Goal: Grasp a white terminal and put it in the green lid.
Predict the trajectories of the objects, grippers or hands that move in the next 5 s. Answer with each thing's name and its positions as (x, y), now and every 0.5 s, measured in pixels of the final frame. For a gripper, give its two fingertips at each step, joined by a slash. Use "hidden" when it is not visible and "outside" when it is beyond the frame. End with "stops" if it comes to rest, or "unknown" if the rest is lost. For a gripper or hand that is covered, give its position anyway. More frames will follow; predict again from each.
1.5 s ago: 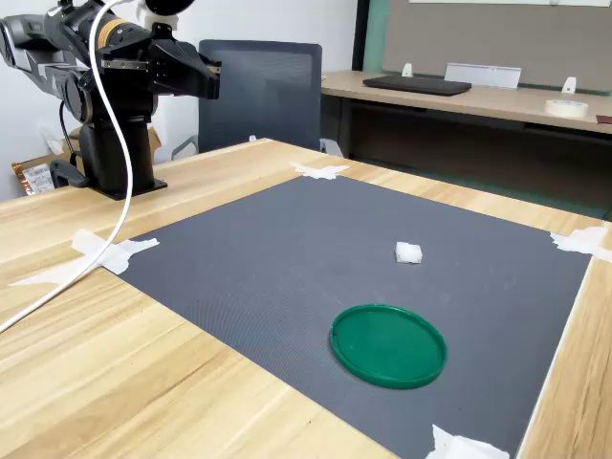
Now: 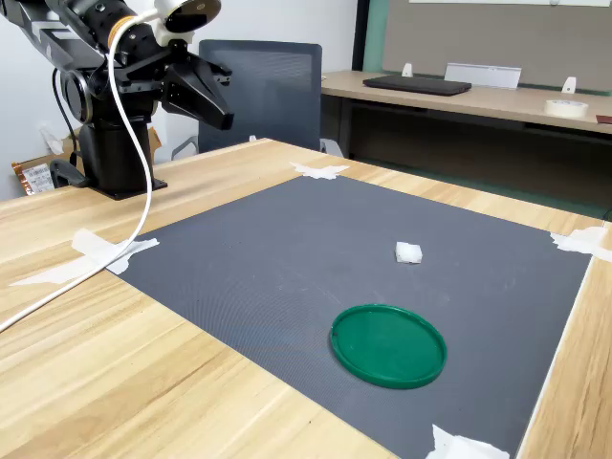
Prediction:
gripper: (229, 129)/(229, 129) (257, 119)/(257, 119) (275, 124)/(275, 124) (310, 128)/(310, 128) (337, 113)/(337, 113) (361, 125)/(361, 125) (388, 139)/(389, 139) (388, 165)/(404, 174) (391, 187)/(416, 204) (382, 210)/(409, 234) (383, 228)/(415, 253)

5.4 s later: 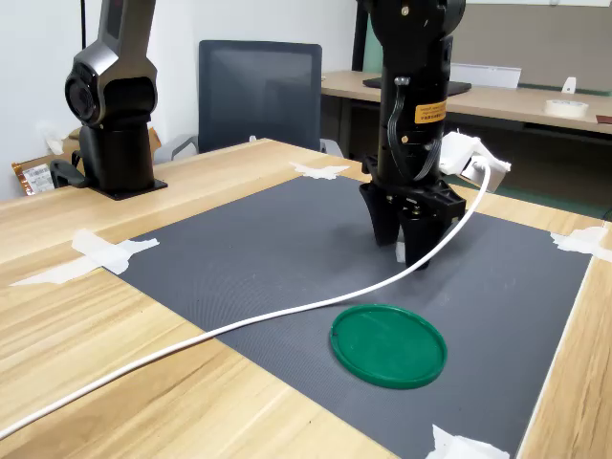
white terminal block: (408, 252) (386, 239) (364, 226) (341, 212) (351, 267) (387, 299) (385, 313) (383, 327) (382, 333) stops
gripper: (386, 239)/(418, 267) (398, 245)/(416, 260) (424, 191)/(441, 201) (336, 214)/(335, 231) (348, 258)/(344, 285) (380, 287)/(386, 314) (377, 305)/(383, 335) (378, 299)/(387, 343) (465, 219)/(476, 232) outside outside

